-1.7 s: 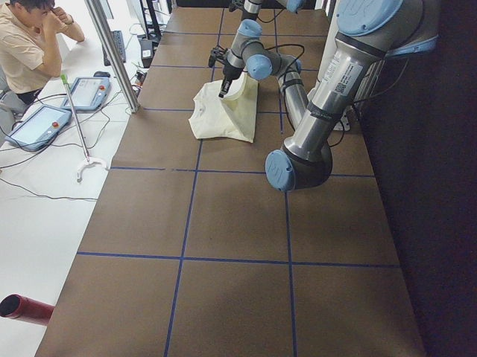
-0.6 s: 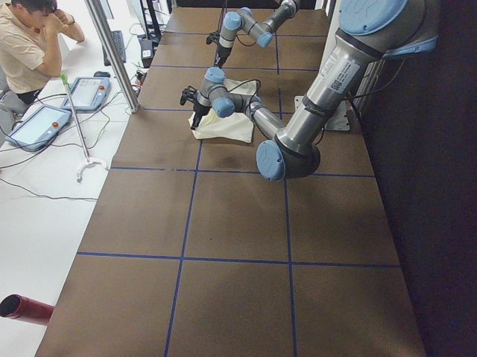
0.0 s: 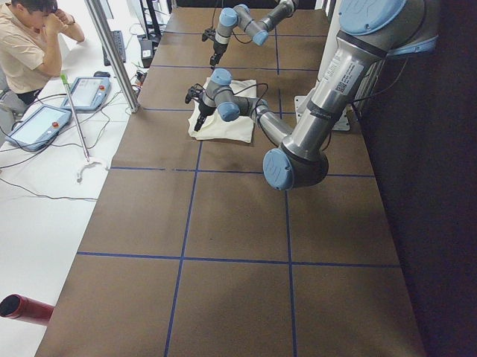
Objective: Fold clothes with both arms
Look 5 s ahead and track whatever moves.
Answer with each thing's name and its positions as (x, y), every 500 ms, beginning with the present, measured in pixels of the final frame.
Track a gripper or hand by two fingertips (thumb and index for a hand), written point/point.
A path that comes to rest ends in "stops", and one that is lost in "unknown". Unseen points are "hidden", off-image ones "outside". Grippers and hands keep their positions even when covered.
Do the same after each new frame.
cream cloth garment: (224, 111) (224, 111) (224, 111) (224, 111) (223, 112) (217, 117) (207, 123) (195, 128) stops
robot's left gripper: (202, 131)/(207, 121) (233, 139)/(239, 125) (245, 145)/(249, 133) (248, 144)/(251, 136) (248, 141)/(248, 140) (220, 150)/(220, 150) (171, 149)/(171, 149) (146, 144)/(149, 142) (149, 145)/(160, 134) stops
robot's right gripper: (211, 68)/(216, 61) (210, 67)/(215, 58) (210, 67)/(215, 58) (210, 67)/(215, 59) (210, 66)/(215, 58) (210, 66)/(215, 58) (210, 65)/(215, 57) (211, 66)/(217, 58) (218, 78)/(222, 73) (230, 92)/(232, 89) (228, 99)/(230, 97)

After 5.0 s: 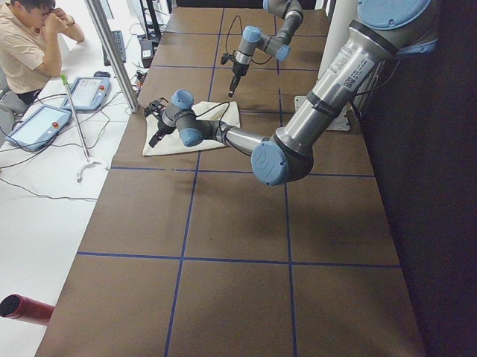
hand on the left: (45, 16)/(52, 13) (45, 16)/(51, 12) (45, 15)/(50, 12) (44, 15)/(50, 11) (44, 15)/(50, 11) (44, 16)/(50, 12) (45, 16)/(50, 13) (44, 16)/(50, 13) (41, 14)/(45, 10) (37, 12)/(40, 6) (32, 12)/(34, 5)
hand on the right: (56, 15)/(53, 10) (55, 14)/(52, 9) (55, 13)/(51, 8) (55, 13)/(51, 8) (55, 13)/(51, 8) (56, 14)/(52, 9) (56, 15)/(52, 10) (55, 15)/(52, 10) (54, 13)/(50, 7) (51, 10)/(48, 4) (50, 8)/(46, 2)
robot's left gripper: (152, 147)/(164, 135) (153, 148)/(164, 136) (154, 148)/(165, 137) (154, 149)/(165, 137) (154, 149)/(165, 137) (154, 149)/(166, 138) (155, 146)/(166, 135) (164, 142)/(173, 129) stops
robot's right gripper: (228, 99)/(230, 97) (228, 104)/(229, 102) (230, 106)/(231, 103) (230, 104)/(230, 104) (230, 101)/(230, 101) (239, 101)/(239, 101) (230, 96)/(233, 93) (223, 94)/(228, 89) (224, 100)/(229, 95) (225, 105)/(229, 100) (226, 106)/(230, 101)

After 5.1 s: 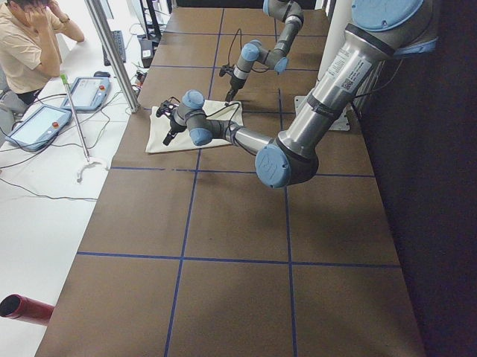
hand on the left: (31, 14)/(32, 7) (31, 15)/(34, 7) (32, 15)/(37, 8) (32, 15)/(36, 8) (31, 14)/(36, 8) (35, 14)/(40, 9) (36, 13)/(41, 8) (36, 13)/(40, 7) (37, 12)/(41, 5) (38, 13)/(42, 7) (39, 13)/(44, 8)
robot's left gripper: (166, 145)/(175, 132) (166, 145)/(175, 133) (168, 142)/(178, 129) (198, 138)/(204, 123) (226, 140)/(227, 127) (238, 140)/(237, 129) (240, 141)/(240, 130) (243, 143)/(243, 133) (245, 142)/(244, 133) (245, 140)/(244, 134) (244, 135)/(244, 134)

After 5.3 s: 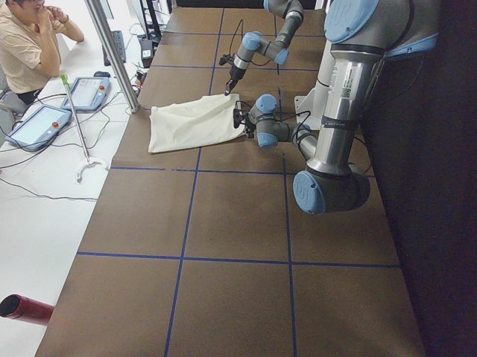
cream cloth garment: (198, 123) (215, 112) (225, 104) (224, 105) (220, 106) (217, 106) (215, 106) stops
hand on the left: (39, 13)/(45, 8) (46, 16)/(56, 14) (51, 17)/(63, 19) (51, 18)/(64, 20) (50, 18)/(62, 20) (49, 18)/(61, 20) stops
hand on the right: (50, 13)/(45, 8) (54, 16)/(49, 12) (57, 17)/(52, 15) (57, 18)/(52, 16) (57, 18)/(51, 16) stops
robot's left gripper: (245, 127)/(245, 126) (257, 104)/(257, 103) (267, 88)/(267, 88) (248, 87)/(248, 87) (223, 91)/(223, 91) (209, 102)/(209, 102) (204, 108)/(204, 107) (203, 109)/(203, 109) (197, 111)/(200, 103) (195, 115)/(201, 101) (195, 116)/(201, 102)
robot's right gripper: (230, 92)/(230, 92) (255, 76)/(256, 76) (260, 72)/(260, 72) (241, 75)/(241, 75) (222, 77)/(223, 77) (214, 83)/(215, 83) (211, 85)/(211, 85) (209, 85)/(209, 85) (203, 82)/(208, 77) (209, 87)/(215, 80) (216, 98)/(220, 88)

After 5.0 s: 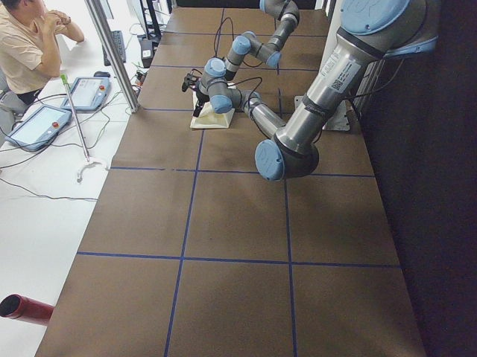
hand on the left: (46, 18)/(58, 19) (45, 15)/(54, 10) (45, 14)/(50, 5) (44, 17)/(49, 9) (44, 19)/(48, 12) (43, 19)/(48, 12) (42, 18)/(46, 9) stops
hand on the right: (54, 17)/(48, 13) (57, 12)/(52, 7) (58, 10)/(53, 3) (54, 13)/(49, 6) (51, 15)/(46, 8) (51, 15)/(46, 8) (51, 16)/(46, 9) (51, 15)/(46, 8) (51, 14)/(46, 7) stops
robot's left gripper: (195, 116)/(201, 102) (195, 118)/(201, 104) (195, 119)/(201, 105) (197, 121)/(203, 106) (211, 116)/(222, 104) (215, 114)/(230, 106) (217, 118)/(231, 112) (224, 118)/(236, 113) (232, 116)/(237, 114) (238, 116)/(239, 116) (232, 118)/(242, 113)
robot's right gripper: (216, 97)/(220, 88) (217, 101)/(219, 90) (205, 99)/(208, 88) (185, 85)/(191, 75) (180, 80)/(186, 72) stops

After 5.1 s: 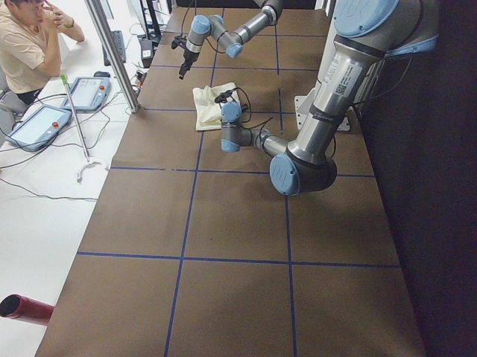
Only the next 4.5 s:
robot's left gripper: (229, 119)/(242, 111) (233, 111)/(244, 97) (237, 105)/(242, 88) (237, 106)/(240, 88) (232, 109)/(233, 91) (234, 115)/(234, 97) (237, 119)/(236, 102) (237, 119)/(236, 102) (225, 114)/(226, 97) (194, 125)/(200, 108)
robot's right gripper: (181, 79)/(187, 71) (181, 79)/(187, 71) (181, 79)/(187, 71) (181, 79)/(187, 71) (181, 79)/(187, 71) (181, 79)/(187, 70) (181, 79)/(187, 70) (181, 79)/(188, 70) (183, 71)/(189, 63) (189, 45)/(191, 38)

